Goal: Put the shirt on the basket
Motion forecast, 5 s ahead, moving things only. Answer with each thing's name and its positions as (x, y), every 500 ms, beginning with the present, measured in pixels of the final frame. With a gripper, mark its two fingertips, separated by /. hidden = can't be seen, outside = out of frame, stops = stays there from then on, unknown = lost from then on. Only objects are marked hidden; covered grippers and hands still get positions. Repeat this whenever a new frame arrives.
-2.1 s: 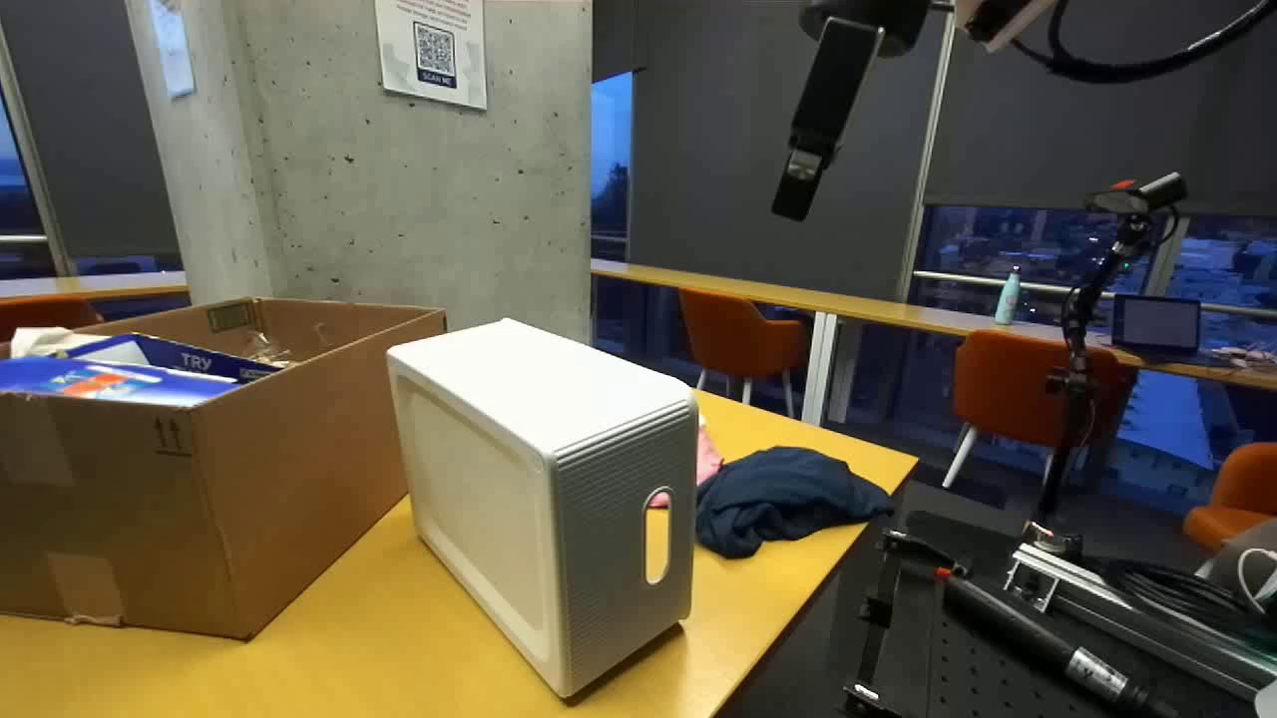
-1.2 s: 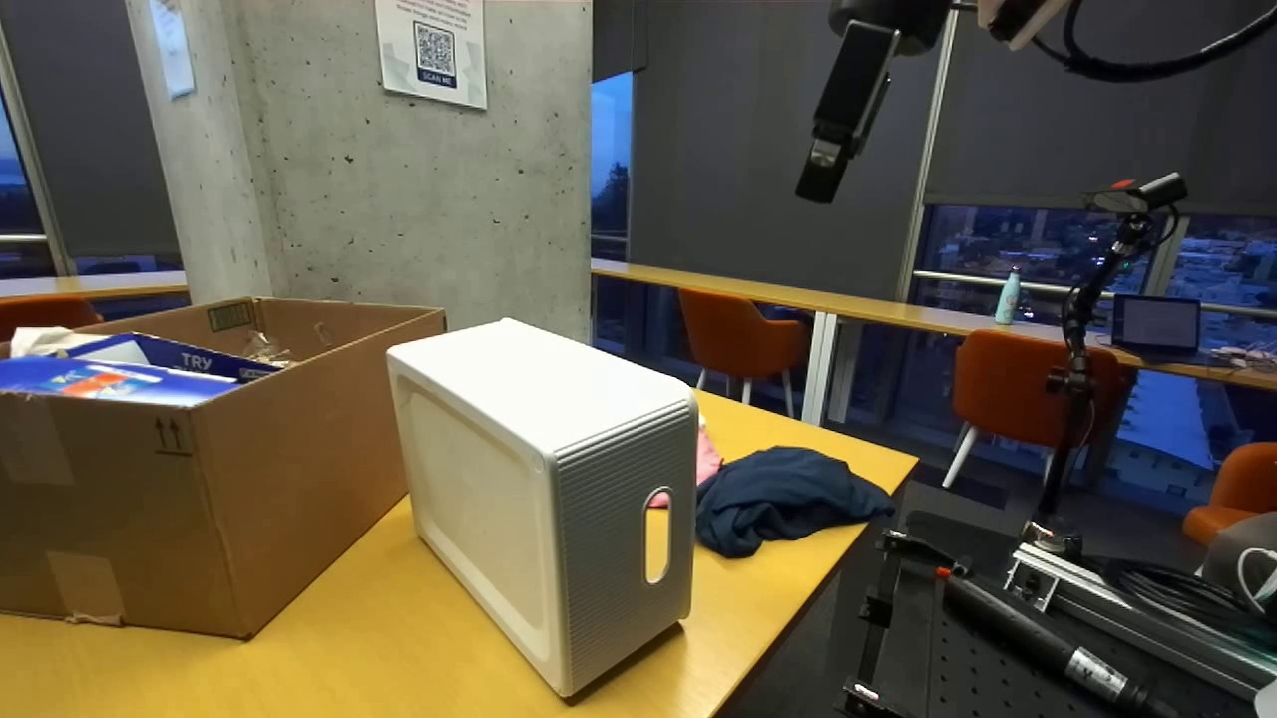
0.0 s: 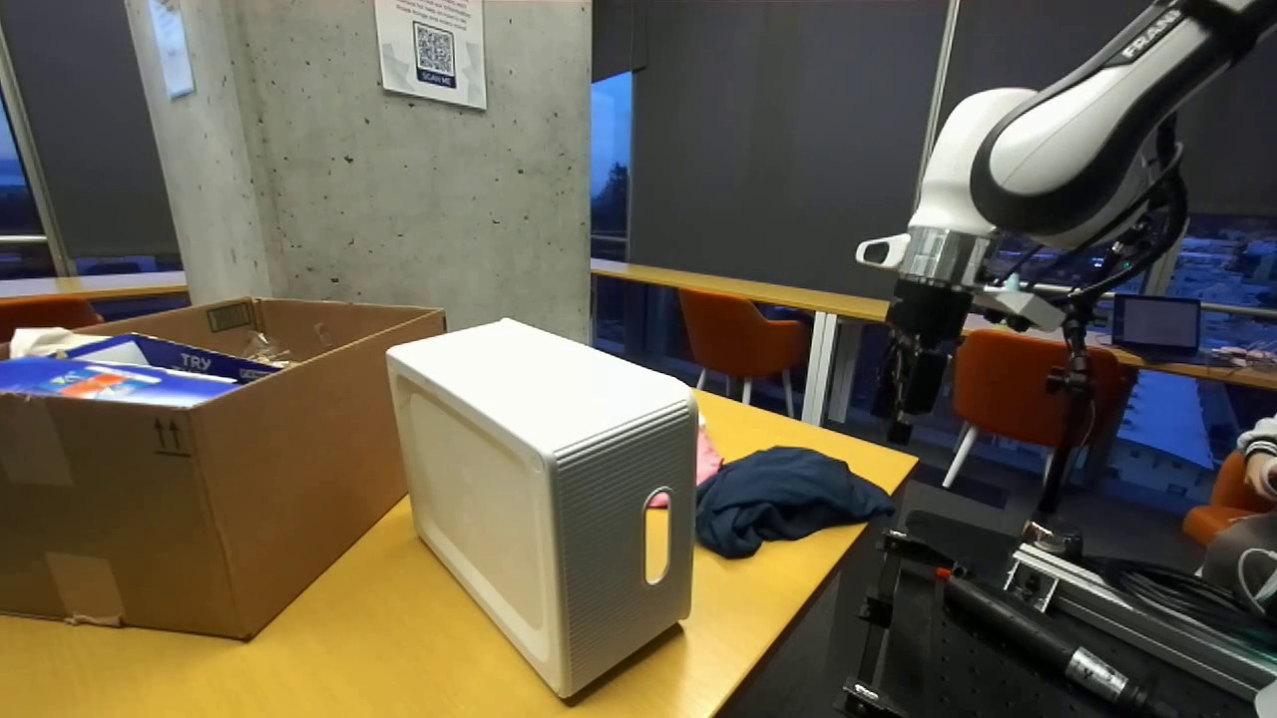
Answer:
dark blue shirt: (782, 499) (782, 499) (782, 499) (782, 499) (781, 499) (781, 499) (779, 499) (773, 495) (760, 481) (748, 455) (764, 435)
gripper: (879, 414)/(894, 440) (891, 452)/(902, 488) (856, 432)/(856, 473) (842, 458)/(839, 503) (842, 467)/(840, 515) (828, 458)/(822, 501) (818, 477)/(814, 492) (808, 469)/(806, 473) (781, 428)/(779, 431) (759, 377)/(756, 379) (778, 319)/(775, 318)

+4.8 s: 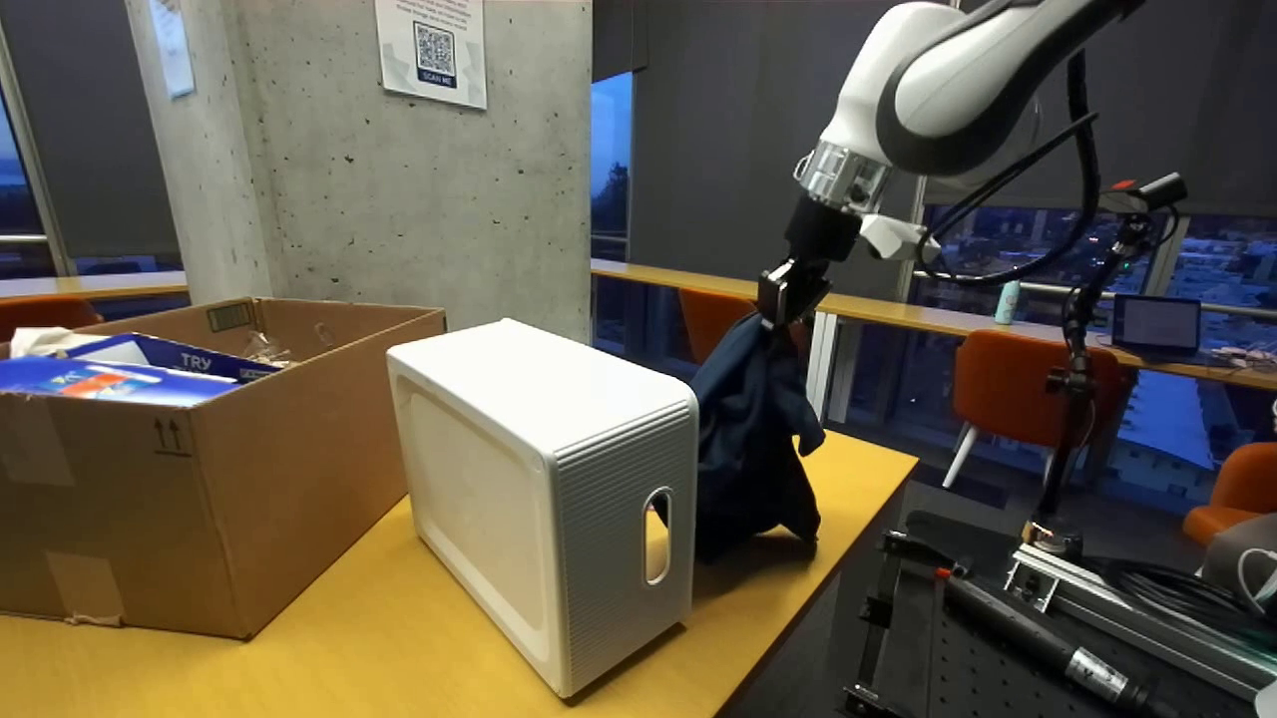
dark blue shirt: (748, 443) (788, 424) (810, 464) (806, 490) (776, 477) (741, 455) stops
gripper: (766, 346)/(763, 347) (821, 282)/(817, 282) (849, 331)/(845, 330) (819, 385)/(815, 385) (776, 384)/(773, 384) (728, 351)/(719, 353) (738, 346)/(705, 353) (771, 364)/(724, 370) (770, 394)/(723, 394) (770, 388)/(722, 389) (743, 345)/(700, 341)

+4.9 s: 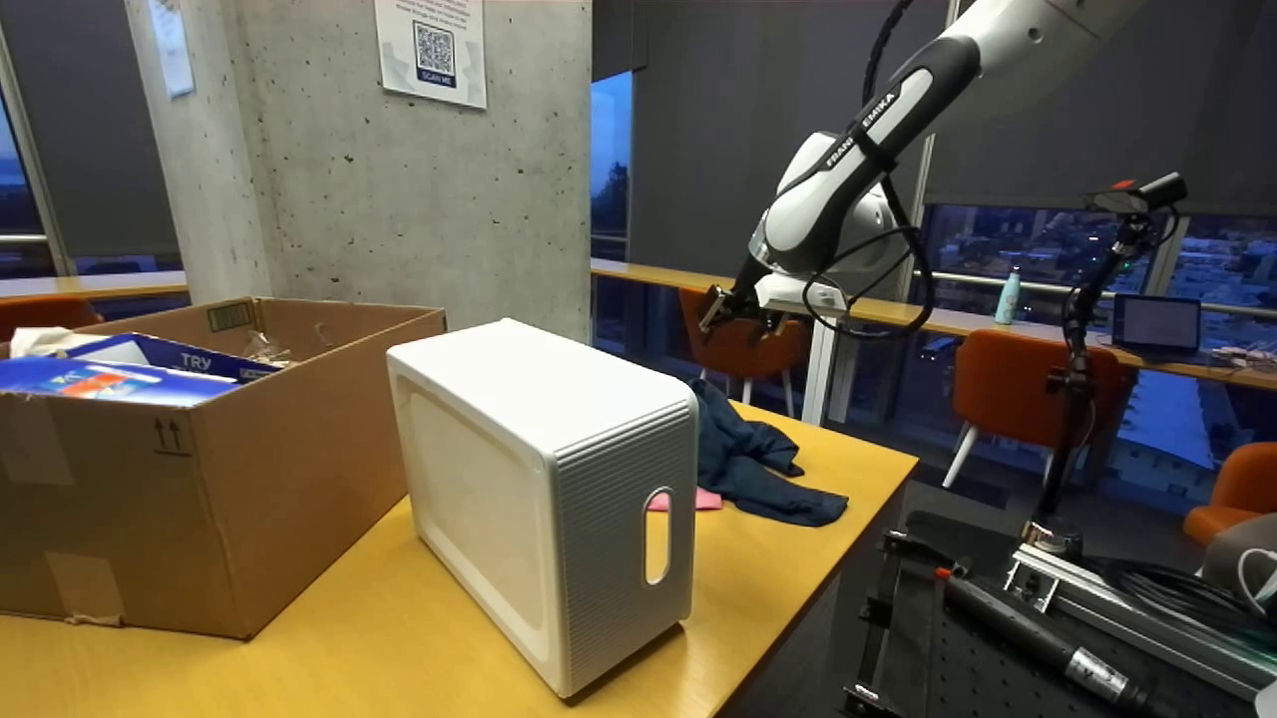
dark blue shirt: (732, 457) (732, 457) (732, 457) (732, 457) (732, 457) (732, 457) (731, 455) (727, 452) (718, 445) (704, 437) (688, 431)
gripper: (748, 346)/(704, 343) (737, 357)/(697, 351) (745, 365)/(705, 361) (756, 392)/(717, 392) (756, 415)/(718, 419) (753, 423)/(724, 428) (739, 423)/(732, 424) (716, 390)/(715, 390) (680, 353)/(679, 353) (640, 326)/(639, 326) (612, 331)/(610, 331)

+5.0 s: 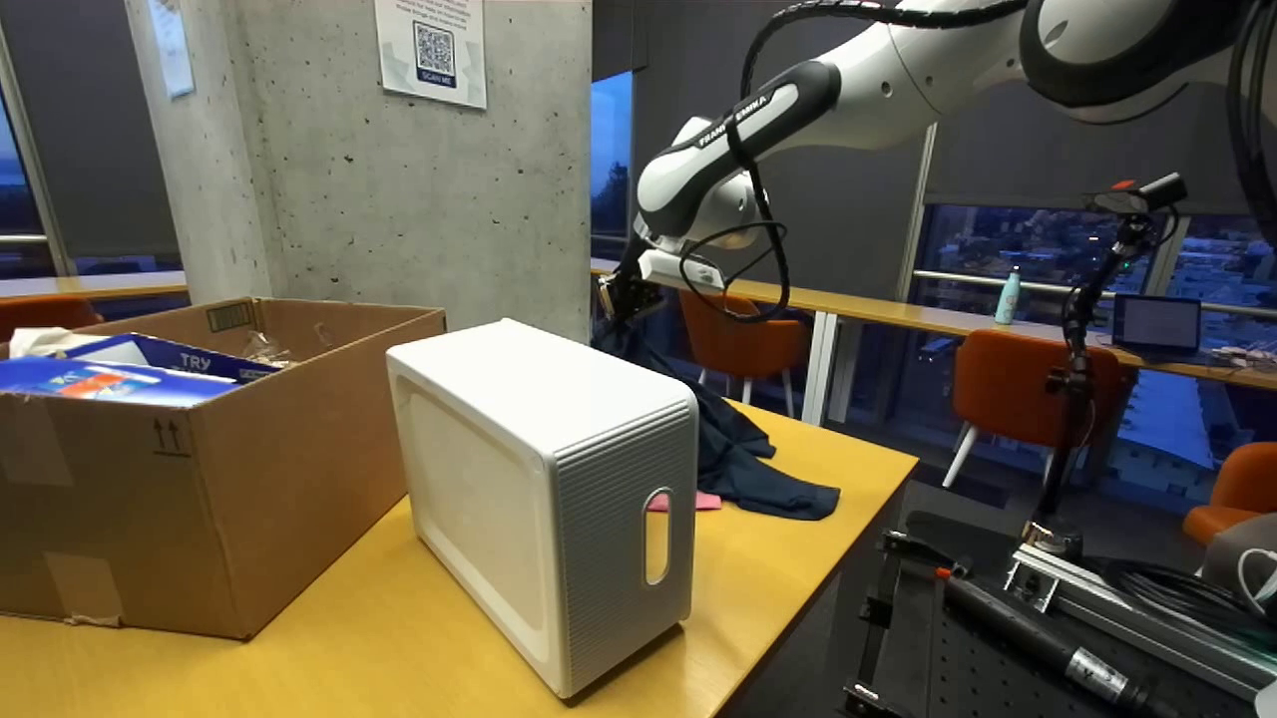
dark blue shirt: (688, 431) (666, 420) (615, 387) (624, 400) (631, 374) (634, 346) (603, 324) (571, 303) (548, 268) (517, 263) (493, 279)
white plastic basket: (543, 497) (543, 497) (543, 497) (543, 497) (543, 497) (543, 497) (542, 496) (541, 495) (536, 490) (525, 482) (515, 477)
gripper: (612, 331)/(610, 331) (573, 306)/(571, 306) (557, 232)/(555, 230) (592, 254)/(591, 253) (604, 237)/(603, 235) (634, 169)/(631, 167) (627, 167)/(625, 165) (555, 132)/(553, 130) (503, 86)/(501, 83) (471, 113)/(469, 110) (452, 181)/(450, 178)

